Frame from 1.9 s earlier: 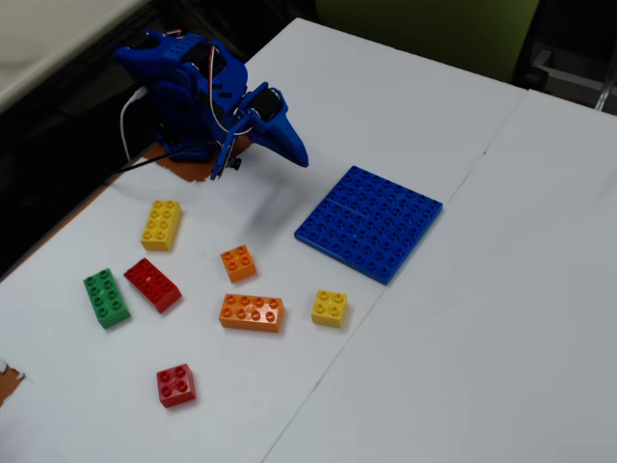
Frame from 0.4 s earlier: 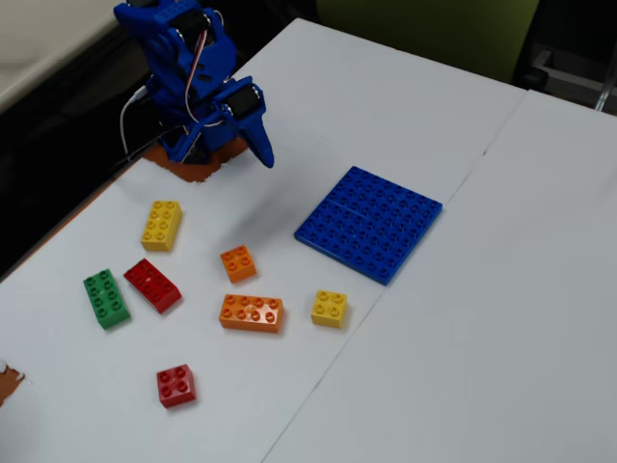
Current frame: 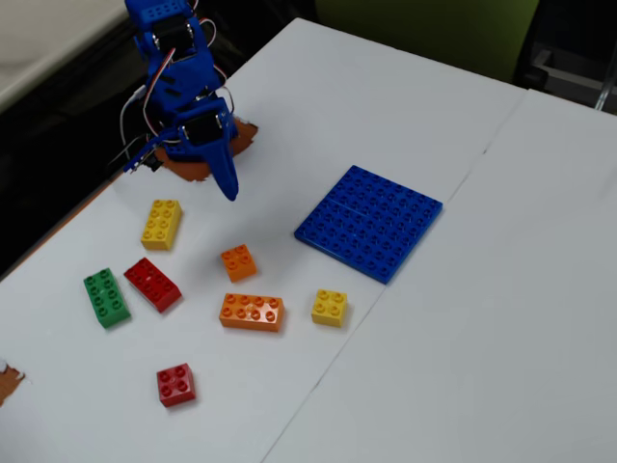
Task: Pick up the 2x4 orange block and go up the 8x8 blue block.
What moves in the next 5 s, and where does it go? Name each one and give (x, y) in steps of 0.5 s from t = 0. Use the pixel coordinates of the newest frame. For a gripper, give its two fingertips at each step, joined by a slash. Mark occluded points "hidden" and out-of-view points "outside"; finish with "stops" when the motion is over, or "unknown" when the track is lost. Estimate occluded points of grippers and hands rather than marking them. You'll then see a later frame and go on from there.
orange 2x4 block: (252, 313) (252, 313) (252, 313) (252, 313) (251, 316) (251, 316) (251, 314) (252, 301) (263, 243) (288, 195) (299, 192)
gripper: (236, 198)/(233, 203) (213, 263)/(204, 278) (235, 287)/(216, 312) (252, 290)/(224, 328) (257, 305)/(232, 338) (258, 307)/(237, 338) (259, 309)/(246, 328) (255, 304)/(246, 322) (265, 241)/(268, 255) (286, 199)/(301, 205) (297, 198)/(318, 200)

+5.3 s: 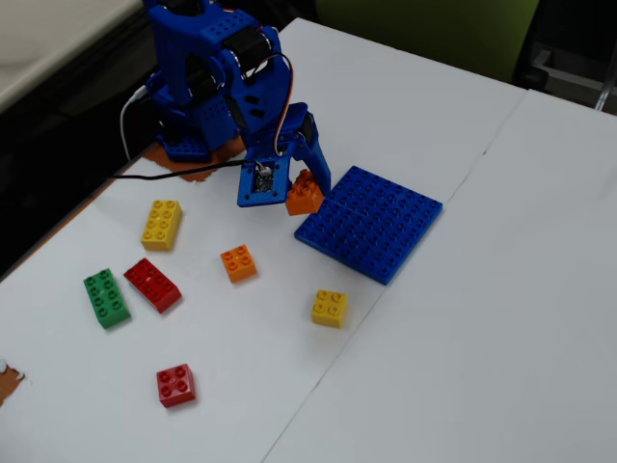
orange 2x4 block: (305, 190) (306, 191) (323, 187) (339, 185) (346, 186) (352, 186) (351, 183) stops
gripper: (300, 199)/(323, 197) (301, 207)/(324, 201) (317, 196)/(339, 184) (329, 195)/(346, 182) (338, 203)/(355, 189) (346, 201)/(361, 186) (346, 197)/(361, 183) (343, 195)/(358, 181) (340, 198)/(355, 184) stops

